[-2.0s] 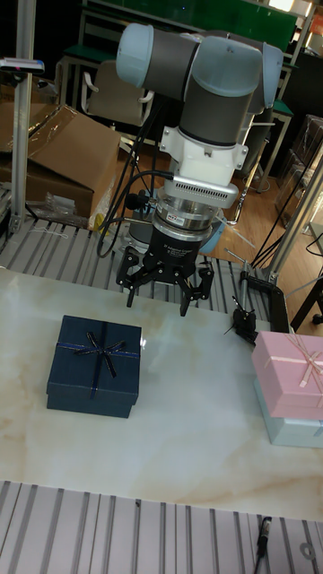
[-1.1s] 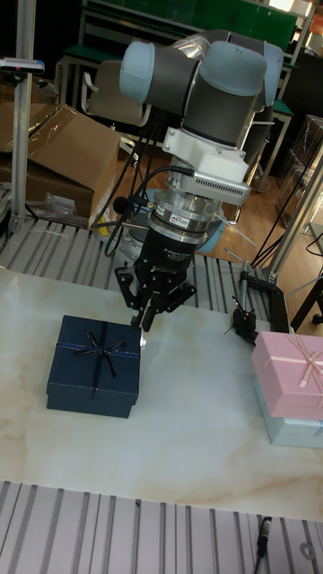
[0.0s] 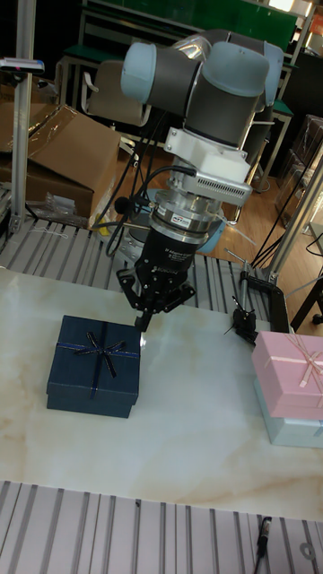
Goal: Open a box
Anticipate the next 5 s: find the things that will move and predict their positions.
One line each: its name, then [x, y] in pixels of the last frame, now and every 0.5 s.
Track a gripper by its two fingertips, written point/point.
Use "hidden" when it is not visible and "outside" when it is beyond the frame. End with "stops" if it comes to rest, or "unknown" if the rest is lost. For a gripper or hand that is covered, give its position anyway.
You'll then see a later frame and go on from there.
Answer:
black two-finger gripper: [138, 329]/[143, 331] [142, 327]/[147, 328] [147, 324]/[152, 325] [150, 322]/[155, 323] [148, 321]/[152, 322] [128, 322]/[144, 321] [109, 322]/[135, 320] [101, 332]/[123, 327] [94, 342]/[113, 334] [93, 350]/[112, 341] [92, 358]/[112, 349]

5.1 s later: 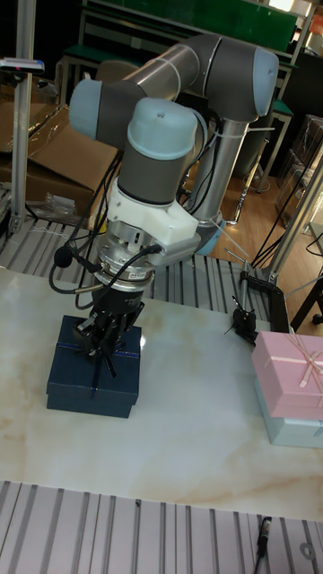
black two-finger gripper: [92, 360]/[112, 350] [94, 359]/[112, 348] [96, 355]/[112, 345] [98, 352]/[113, 343] [99, 349]/[113, 341] [99, 351]/[111, 343] [99, 352]/[108, 346] [99, 353]/[107, 348] [100, 354]/[106, 350] [102, 353]/[106, 350] [106, 349]/[110, 347]

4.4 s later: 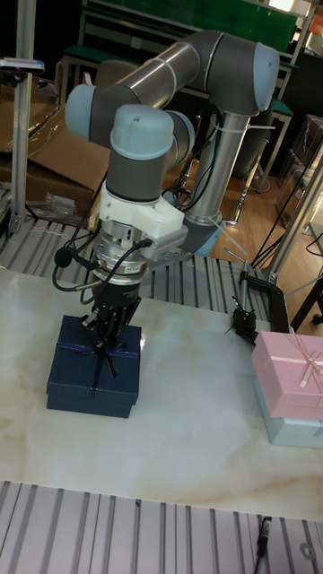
dark blue box lid with ribbon bow: [97, 359] [99, 357] [101, 355] [102, 348] [102, 341] [119, 346] [139, 353] [157, 361] [163, 370] [168, 379] [167, 380]
black two-finger gripper: [101, 354]/[105, 351] [105, 350]/[110, 347] [109, 346]/[114, 344] [110, 339]/[115, 337] [110, 331]/[115, 329] [126, 335]/[131, 333] [147, 341]/[151, 339] [164, 348]/[169, 346] [170, 358]/[175, 356] [176, 367]/[181, 365] [176, 368]/[180, 366]

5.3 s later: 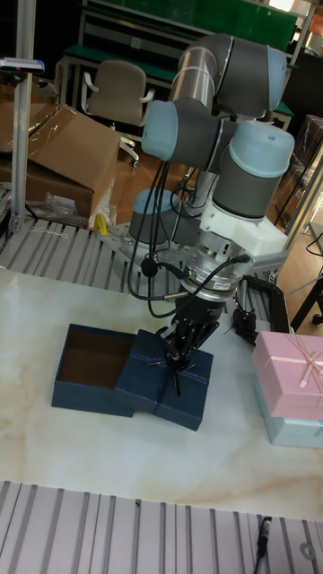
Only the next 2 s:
dark blue box lid with ribbon bow: [166, 379] [166, 383] [167, 388] stops
black two-finger gripper: [174, 368]/[179, 365] [168, 370]/[178, 364] [162, 372]/[178, 363] [165, 362]/[178, 354] [173, 343]/[179, 340]

